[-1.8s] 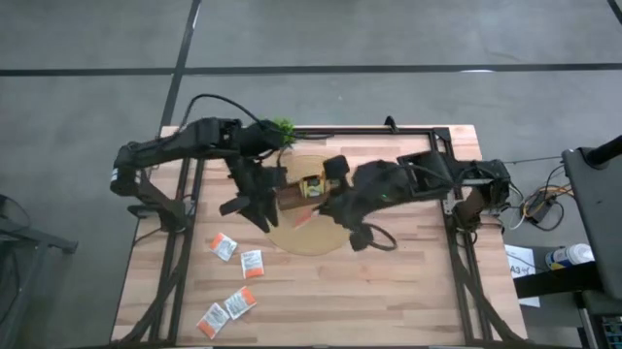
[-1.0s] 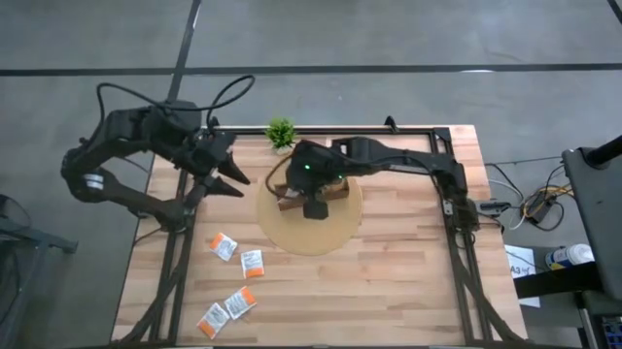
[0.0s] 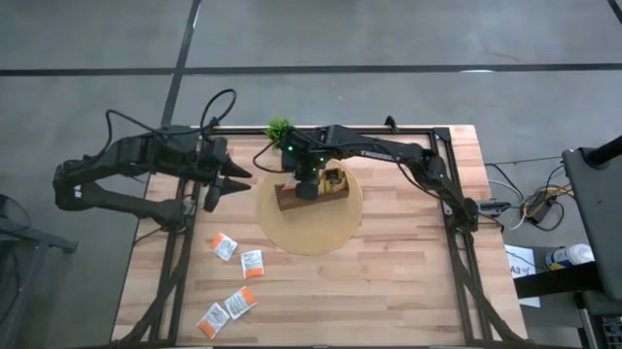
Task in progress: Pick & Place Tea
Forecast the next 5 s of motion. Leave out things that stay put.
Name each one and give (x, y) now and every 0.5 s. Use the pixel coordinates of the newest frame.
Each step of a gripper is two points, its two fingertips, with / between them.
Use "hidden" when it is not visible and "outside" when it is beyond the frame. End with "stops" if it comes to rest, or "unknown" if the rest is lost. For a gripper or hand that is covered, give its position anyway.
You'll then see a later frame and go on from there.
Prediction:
white and orange tea packet: (294, 181) (291, 184) (290, 187) (290, 188) (291, 184) (296, 170) (301, 162) stops
robot's left gripper: (251, 177)/(251, 187) (254, 173)/(254, 183) (255, 173)/(255, 183) (255, 176)/(256, 186) (257, 173)/(258, 182) (266, 172)/(268, 182) (267, 166)/(268, 175) (286, 167)/(289, 177) (289, 157)/(293, 167) (295, 158)/(299, 168) (300, 152)/(303, 163)
robot's right gripper: (296, 178)/(296, 178) (294, 181)/(294, 181) (293, 181)/(293, 180) (293, 183)/(293, 183) (292, 182)/(292, 182) (294, 172)/(294, 172) (308, 157)/(308, 157) stops

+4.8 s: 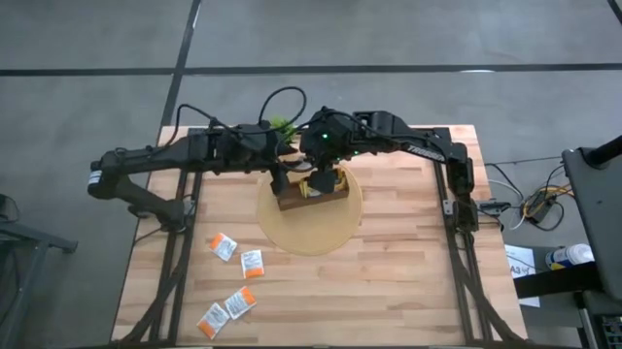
white and orange tea packet: (301, 161) (301, 161) (301, 161) (301, 161) (301, 161) (300, 161) (297, 163) (293, 171) (290, 178) stops
robot's left gripper: (297, 152)/(301, 162) (301, 149)/(304, 160) (300, 150)/(304, 160) (301, 151)/(305, 160) (302, 157)/(302, 157) (301, 158)/(301, 158) (296, 156)/(296, 156) (290, 167)/(290, 167) (286, 173)/(286, 173) stops
robot's right gripper: (306, 160)/(306, 160) (306, 160)/(306, 160) (306, 160)/(306, 160) (306, 160)/(306, 160) (305, 160)/(305, 160) (305, 160)/(306, 157) (317, 151)/(319, 139) (329, 144)/(331, 131) stops

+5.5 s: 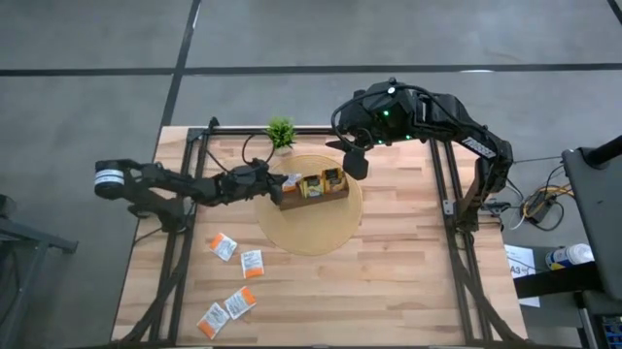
robot's left gripper: (288, 176)/(288, 176) (288, 179)/(290, 180) (290, 175)/(294, 179) (288, 178)/(291, 182) (282, 211)/(284, 217) (259, 228)/(261, 236) (247, 247)/(250, 254) (238, 261)/(245, 267) (238, 254)/(245, 259) stops
robot's right gripper: (327, 144)/(329, 135) (327, 144)/(329, 135) (327, 144)/(329, 135) (331, 147)/(332, 139) (333, 164)/(334, 156) (337, 186)/(337, 177) (343, 203)/(343, 194) (352, 210)/(351, 201) (351, 210)/(351, 201) (350, 208)/(350, 198) (349, 203)/(350, 194)

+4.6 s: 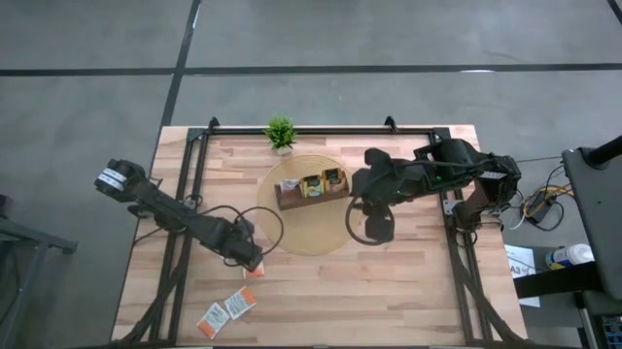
white and orange tea packet: (253, 265) (253, 265) (254, 264) (258, 263) (264, 258) (280, 233) (288, 198) (290, 185) stops
robot's left gripper: (239, 250)/(245, 255) (238, 251)/(244, 255) (240, 253)/(247, 258) (242, 257)/(242, 257) (254, 254)/(254, 254) (273, 234)/(273, 234) (281, 196)/(281, 196) (281, 179)/(281, 179) stops

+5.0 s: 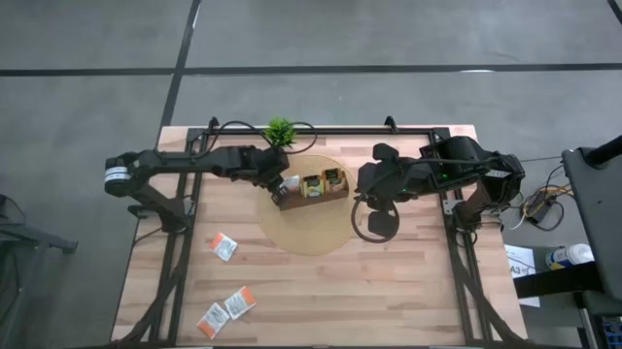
robot's left gripper: (282, 181)/(282, 181) (281, 181)/(281, 181) (283, 181)/(283, 181) (283, 182)/(283, 182) (280, 182)/(285, 188) (267, 196)/(271, 202) (253, 225)/(253, 234) (239, 229)/(236, 238) (239, 233)/(234, 241) (238, 239)/(233, 246) (238, 242)/(237, 250)
robot's right gripper: (355, 198)/(356, 193) (355, 198)/(356, 193) (355, 198)/(356, 192) (355, 198)/(356, 192) (355, 198)/(356, 193) (355, 198)/(356, 193) (355, 198)/(355, 193) (356, 202)/(356, 197) (363, 224)/(363, 219) stops

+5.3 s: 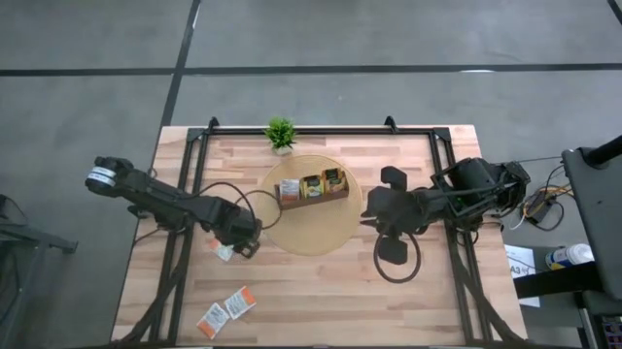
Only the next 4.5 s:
white and orange tea packet: (223, 246) (223, 246) (222, 247) (222, 247) (230, 242) hidden (283, 189) (288, 189) (297, 189) (306, 188)
robot's left gripper: (235, 243)/(241, 248) (231, 242)/(239, 245) (232, 245)/(240, 247) (230, 246)/(236, 249) (233, 242)/(233, 242) (258, 219)/(258, 219) (282, 196)/(282, 196) (284, 182)/(284, 182) (288, 177)/(288, 177) (303, 179)/(303, 179)
robot's right gripper: (362, 222)/(362, 217) (362, 222)/(362, 217) (362, 222)/(362, 217) (362, 222)/(362, 217) (363, 222)/(362, 217) (366, 223)/(365, 218) (378, 228)/(378, 223) (396, 209)/(395, 204) (397, 202)/(396, 197) (393, 189)/(393, 183)

